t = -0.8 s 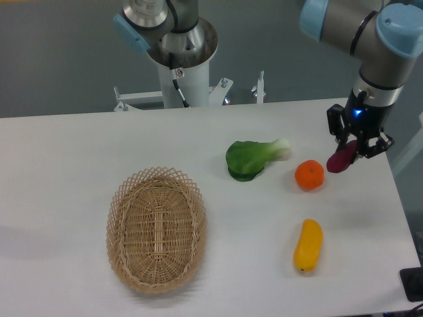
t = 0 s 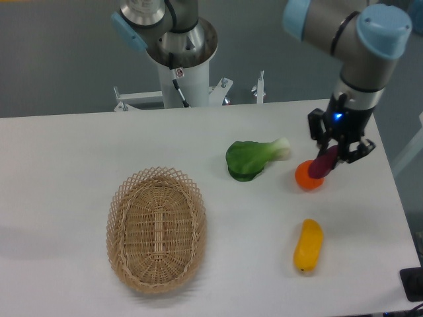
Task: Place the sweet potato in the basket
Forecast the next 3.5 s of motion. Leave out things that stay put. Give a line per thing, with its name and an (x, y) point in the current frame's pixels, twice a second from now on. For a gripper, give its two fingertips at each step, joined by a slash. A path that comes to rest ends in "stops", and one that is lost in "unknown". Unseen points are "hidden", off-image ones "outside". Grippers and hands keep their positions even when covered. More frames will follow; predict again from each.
purple sweet potato: (325, 161) (258, 187) (191, 214) (160, 225) (158, 225) stops
gripper: (335, 164)/(322, 156) (265, 198)/(252, 190) (189, 220)/(177, 214) (162, 227)/(151, 220) (161, 229)/(150, 222) (164, 232)/(147, 220) (187, 244)/(156, 226) (271, 212)/(234, 195)

